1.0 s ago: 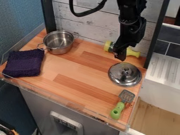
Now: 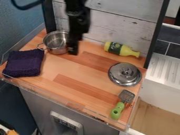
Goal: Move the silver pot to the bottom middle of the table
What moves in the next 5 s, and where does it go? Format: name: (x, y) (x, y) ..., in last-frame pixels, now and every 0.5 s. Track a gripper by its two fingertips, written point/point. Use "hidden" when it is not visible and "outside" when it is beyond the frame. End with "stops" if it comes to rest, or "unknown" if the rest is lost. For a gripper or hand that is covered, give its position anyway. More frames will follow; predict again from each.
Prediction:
silver pot: (58, 43) (58, 43) (58, 43) (58, 43) (61, 46) (55, 31) (49, 33) (62, 56) (63, 68) (63, 75) (62, 75)
black robot gripper: (74, 55)/(79, 40) (58, 55)/(64, 41) (55, 56)/(62, 43) (58, 56)/(62, 47) (62, 57)/(62, 54) (57, 45)/(58, 42) (52, 51)/(53, 47) (61, 75)/(62, 71) (61, 87)/(62, 83) (61, 93)/(63, 87) (60, 94)/(67, 81)

